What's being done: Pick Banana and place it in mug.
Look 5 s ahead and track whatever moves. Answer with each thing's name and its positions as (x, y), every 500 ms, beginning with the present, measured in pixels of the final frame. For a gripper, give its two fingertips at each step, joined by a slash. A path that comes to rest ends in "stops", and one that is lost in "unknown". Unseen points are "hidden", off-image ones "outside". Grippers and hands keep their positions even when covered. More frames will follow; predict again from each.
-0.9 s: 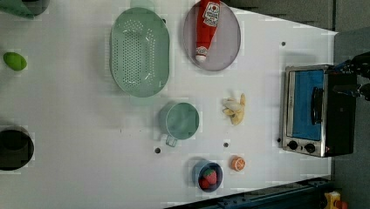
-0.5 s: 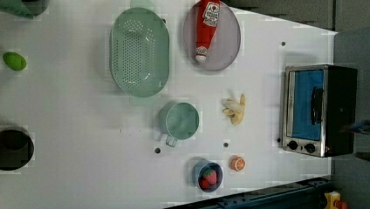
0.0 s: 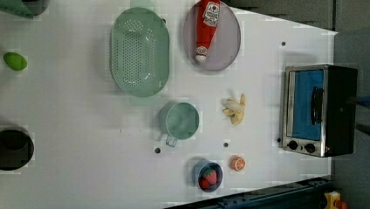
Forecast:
peeled yellow toy banana: (235, 109) (235, 109) (235, 109) (235, 109) (236, 104) (237, 100) stops
black robot gripper: (345, 100)/(354, 129) (258, 110)/(275, 125) (234, 112)/(251, 124) (221, 114)/(238, 124) (229, 113)/(243, 121) (239, 113)/(248, 118) (275, 112)/(282, 117) (296, 116)/(303, 122) (249, 127)/(258, 133) (195, 131)/(205, 140) (179, 127)/(193, 141)

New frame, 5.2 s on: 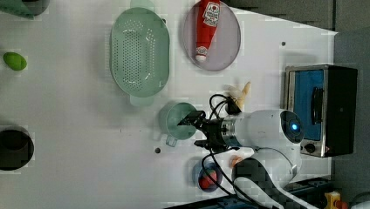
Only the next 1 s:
black robot gripper: (177, 124)/(194, 143) (201, 106)/(217, 129) (294, 80)/(305, 111)

